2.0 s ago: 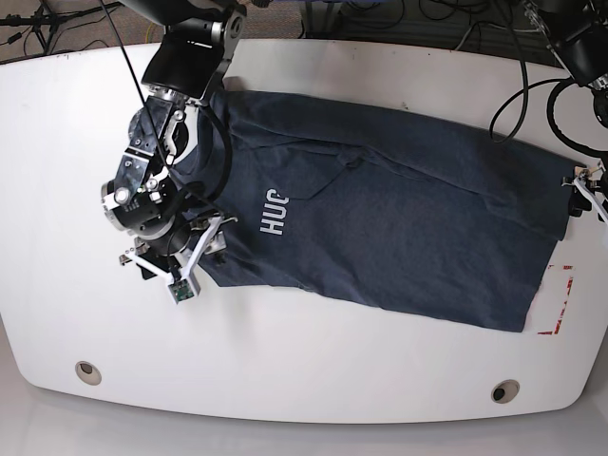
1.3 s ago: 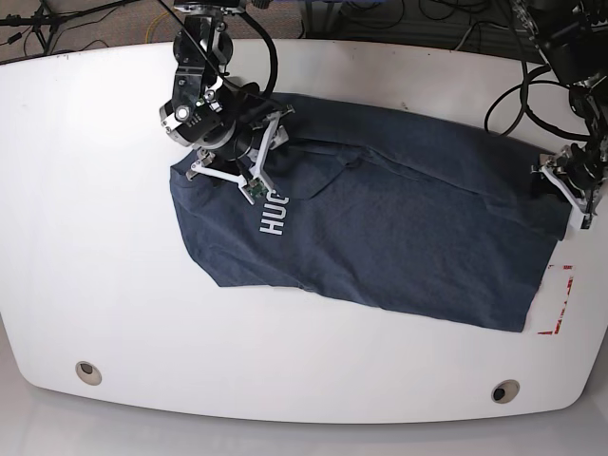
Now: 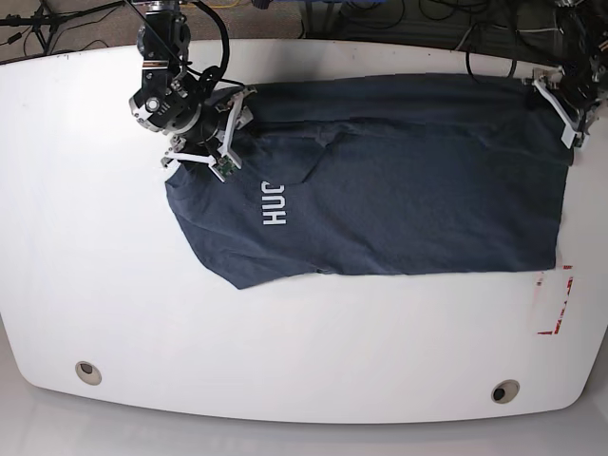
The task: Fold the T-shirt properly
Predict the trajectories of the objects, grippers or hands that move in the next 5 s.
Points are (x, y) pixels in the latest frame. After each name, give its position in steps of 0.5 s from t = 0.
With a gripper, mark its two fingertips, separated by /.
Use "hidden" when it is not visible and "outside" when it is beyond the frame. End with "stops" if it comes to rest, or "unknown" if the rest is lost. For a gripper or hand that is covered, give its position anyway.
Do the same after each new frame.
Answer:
navy blue T-shirt: (375, 179) (359, 167) stops
robot's left gripper: (558, 122)/(533, 117) (564, 115)/(539, 108) (567, 126)/(541, 118) (582, 165)/(555, 158) (601, 191)/(574, 187) (602, 191)/(574, 187) outside/(588, 216) (589, 230)/(559, 234) (565, 221)/(538, 226) (546, 241)/(520, 249) (536, 242)/(524, 245)
robot's right gripper: (247, 139)/(220, 158) (228, 133)/(201, 154) (222, 145)/(194, 166) (188, 217)/(157, 229) (185, 248)/(157, 254) (195, 247)/(168, 250) (215, 246)/(198, 248) (207, 245)/(206, 245) stops

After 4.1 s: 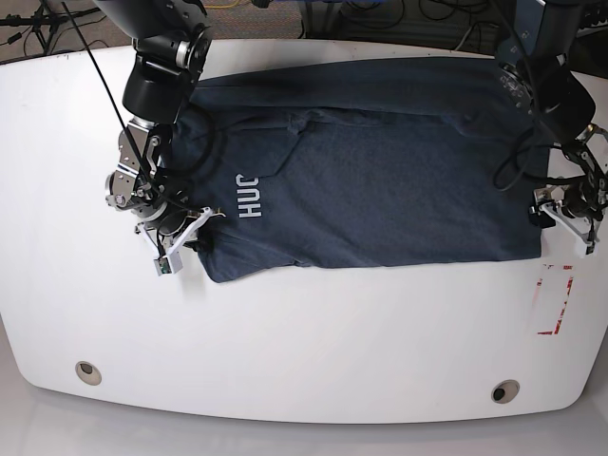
navy blue T-shirt: (361, 167) (361, 167) (361, 167) (361, 167) (354, 166) (348, 209) (343, 308) (332, 400) (314, 416) (245, 332) (263, 313)
robot's left gripper: (564, 223)/(536, 229) (544, 241)/(518, 249) (530, 242)/(526, 243) (521, 244)/(520, 244) (521, 241)/(519, 241) (537, 290)/(535, 291) (575, 365)/(573, 366) outside outside (606, 383)/(604, 384) (563, 292)/(561, 292)
robot's right gripper: (207, 244)/(206, 244) (207, 244)/(206, 244) (208, 244)/(206, 245) (203, 245)/(202, 245) (186, 248)/(185, 248) (157, 295)/(155, 296) (128, 378)/(127, 378) outside outside (83, 400)/(82, 401) (122, 286)/(120, 286)

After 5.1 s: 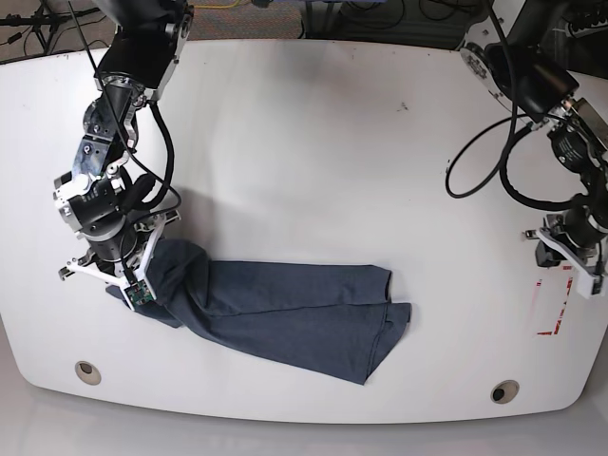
navy blue T-shirt: (268, 308) (268, 308) (268, 308) (268, 308) (267, 308) (268, 308) (270, 306) (294, 291) (319, 286) (346, 319) (354, 387)
robot's left gripper: (548, 275)/(546, 275) (484, 281)/(455, 284) (439, 289)/(412, 292) (404, 289)/(378, 293) (386, 299)/(360, 302) (380, 301)/(361, 305) (378, 293)/(378, 293) (436, 309)/(435, 309) (519, 319)/(518, 319) (573, 407)/(572, 407) outside
robot's right gripper: (133, 278)/(132, 279) (138, 274)/(136, 275) (139, 274)/(137, 275) (144, 275)/(142, 275) (146, 275)/(144, 276) (145, 275)/(143, 276) (145, 275)/(143, 276) (144, 275)/(142, 276) (145, 282)/(143, 282) (117, 359)/(116, 360) outside

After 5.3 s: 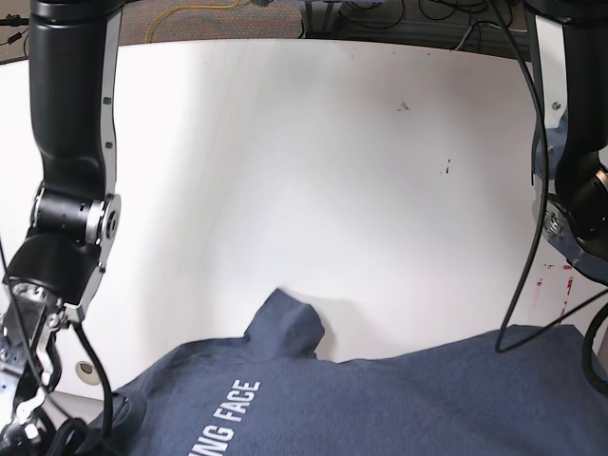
navy blue T-shirt: (347, 423) (335, 439) (318, 413) (328, 365) (333, 294) (333, 261) (334, 228) (331, 223) stops
robot's left gripper: outside outside outside (591, 444)/(590, 444) (569, 334)/(568, 334) (575, 237)/(574, 237) (568, 191)/(568, 191) (561, 208)/(560, 208) (540, 218)/(539, 218) (534, 227)/(533, 227) (528, 230)/(526, 230)
robot's right gripper: outside outside outside (79, 431)/(77, 432) (103, 320)/(101, 320) (125, 240)/(124, 241) (141, 175)/(139, 175) (165, 136)/(163, 137) (165, 127)/(163, 128) stops

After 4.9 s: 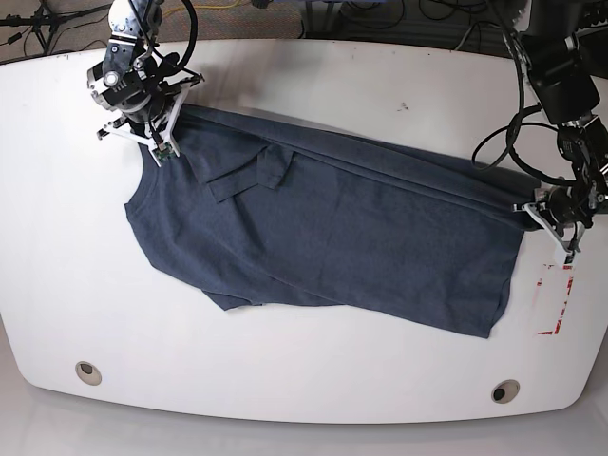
navy blue T-shirt: (329, 220) (326, 217) (325, 216) (325, 216) (325, 216) (326, 216) (329, 223) (330, 224) (334, 222) (343, 201) (352, 168)
robot's left gripper: (530, 231)/(529, 231) (535, 235)/(508, 234) (563, 257)/(536, 259) (544, 228)/(516, 223) (539, 220)/(511, 214) (543, 234)/(515, 228) (529, 228)/(502, 222) (534, 213)/(508, 210) (521, 205)/(519, 205) (531, 162)/(528, 161) (535, 106)/(533, 105)
robot's right gripper: (166, 129)/(165, 130) (169, 134)/(152, 142) (155, 164)/(127, 174) (148, 163)/(119, 170) (152, 135)/(124, 138) (169, 128)/(143, 132) (180, 139)/(154, 141) (180, 139)/(154, 141) (173, 141)/(163, 142) (159, 139)/(153, 140) (160, 118)/(155, 120)

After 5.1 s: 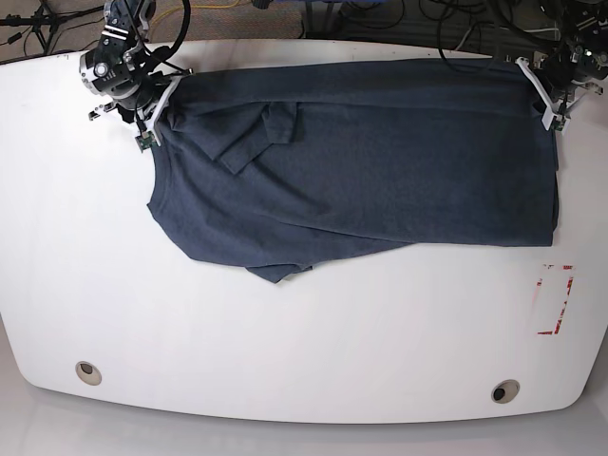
robot's left gripper: (536, 100)/(534, 99) (541, 99)/(535, 97) (560, 129)/(533, 120) (572, 163)/(544, 154) (574, 176)/(545, 167) (573, 174)/(544, 166) (573, 174)/(544, 166) (573, 174)/(544, 166) (565, 176)/(536, 166) (565, 176)/(536, 167) (559, 178)/(530, 167)
robot's right gripper: (160, 114)/(154, 116) (164, 103)/(145, 111) (163, 114)/(132, 126) (183, 159)/(151, 169) (244, 149)/(215, 163) (257, 145)/(230, 160) (255, 146)/(229, 161) (245, 153)/(240, 155) (240, 160)/(235, 163) (239, 164)/(234, 167) (238, 197)/(232, 200)

